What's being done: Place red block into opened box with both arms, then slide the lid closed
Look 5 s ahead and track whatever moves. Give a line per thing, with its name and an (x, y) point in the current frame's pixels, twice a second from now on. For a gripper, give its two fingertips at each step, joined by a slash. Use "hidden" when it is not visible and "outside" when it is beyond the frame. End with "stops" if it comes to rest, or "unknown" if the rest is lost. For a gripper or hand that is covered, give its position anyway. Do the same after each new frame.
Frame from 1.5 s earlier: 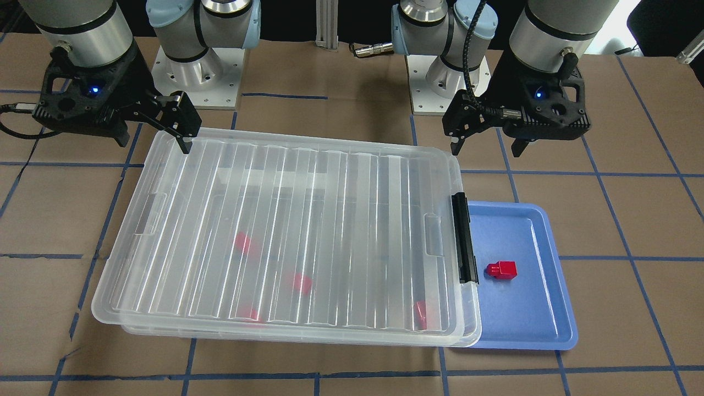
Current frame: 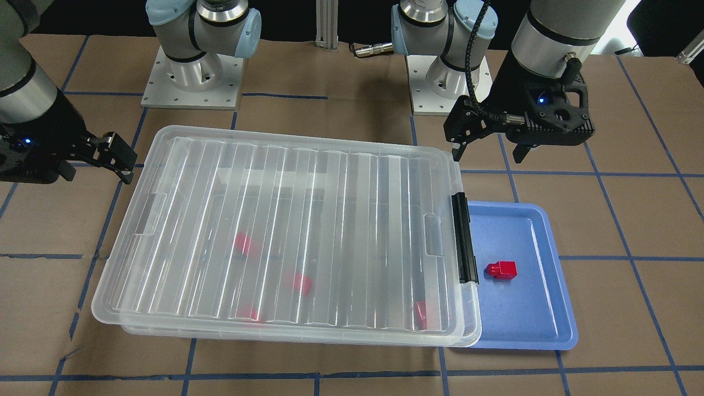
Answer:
clear plastic lid: (290, 231) (289, 231) (287, 231) (285, 231) (270, 230) (254, 229) (235, 228) (216, 227) (204, 226) (191, 226) (190, 225)
robot's left gripper: (512, 159)/(457, 157) (510, 161)/(455, 159) (512, 161)/(456, 159) (512, 159)/(456, 157) (514, 158)/(458, 157) (518, 164)/(462, 156) (537, 170)/(484, 146) (537, 188)/(502, 145) (550, 215)/(527, 169) (539, 240)/(525, 198) (517, 264)/(508, 225)
robot's right gripper: (129, 179)/(76, 176) (147, 192)/(99, 189) (152, 191)/(106, 188) (142, 191)/(95, 187) (127, 191)/(79, 188) (109, 190)/(61, 187) (94, 190)/(44, 186) (76, 188)/(26, 184) (58, 184)/(8, 180) (46, 181)/outside (27, 177)/outside

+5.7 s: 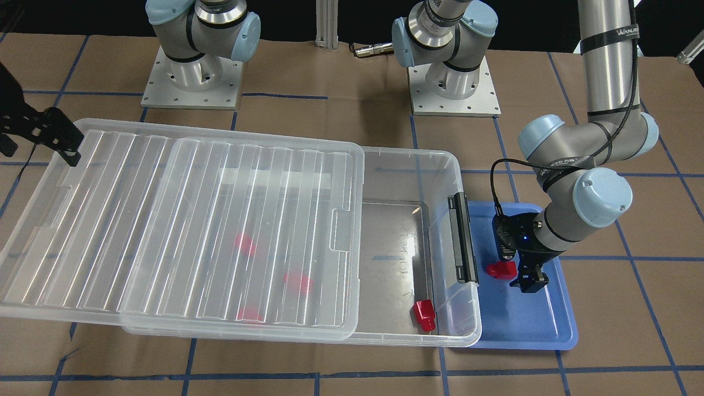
red block: (502, 270) (505, 271) (509, 272) (488, 256) (452, 231) (424, 234) (403, 240) (399, 250) (394, 259) stops
robot's left gripper: (513, 283)/(505, 247) (507, 284)/(502, 262) (517, 280)/(514, 265) (529, 255)/(524, 238) (465, 239)/(459, 222) (419, 241)/(415, 225) (404, 254)/(402, 239) (400, 262)/(398, 247) (402, 268)/(398, 245) (416, 250)/(409, 209) (438, 208)/(425, 164)
robot's right gripper: (89, 158)/(30, 149) (167, 145)/(107, 137) (188, 135)/(129, 129) (181, 136)/(122, 130) (180, 137)/(121, 131) (180, 137)/(121, 131) (180, 137)/(121, 131) (180, 138)/(122, 132) (181, 138)/(122, 132) (176, 140)/(117, 133) (124, 146)/(64, 140)

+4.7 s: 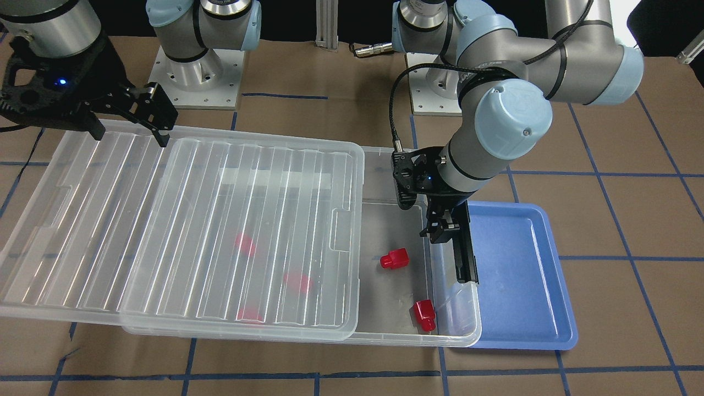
clear plastic lid: (190, 225) (190, 225) (190, 225) (190, 225) (190, 225) (190, 225) (193, 226) (205, 227) (218, 228) (235, 228) (252, 229)
robot's left gripper: (424, 232)/(415, 189) (451, 196)/(434, 152) (484, 165)/(450, 127) (511, 160)/(457, 142) (510, 156)/(454, 153) stops
robot's right gripper: (163, 142)/(104, 136) (92, 147)/(31, 143) (25, 156)/outside (2, 179)/outside (16, 181)/outside (37, 180)/outside (47, 181)/(3, 175) (59, 179)/(16, 174) (72, 179)/(29, 175) (86, 180)/(44, 177) (105, 179)/(63, 178)

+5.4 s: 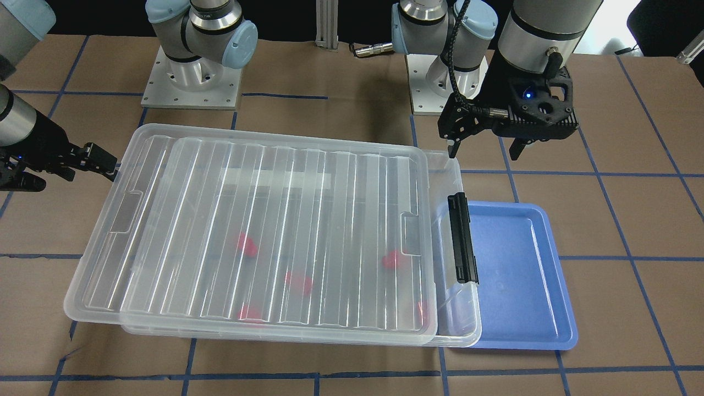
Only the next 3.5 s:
clear plastic lid: (265, 230) (277, 230) (288, 231) stops
robot's right gripper: (118, 177)/(76, 176) (128, 177)/(88, 177) (142, 178)/(101, 177) (131, 177)/(87, 177) (128, 161)/(78, 160) (182, 142)/(127, 137) (188, 137)/(131, 131) (186, 135)/(129, 128)

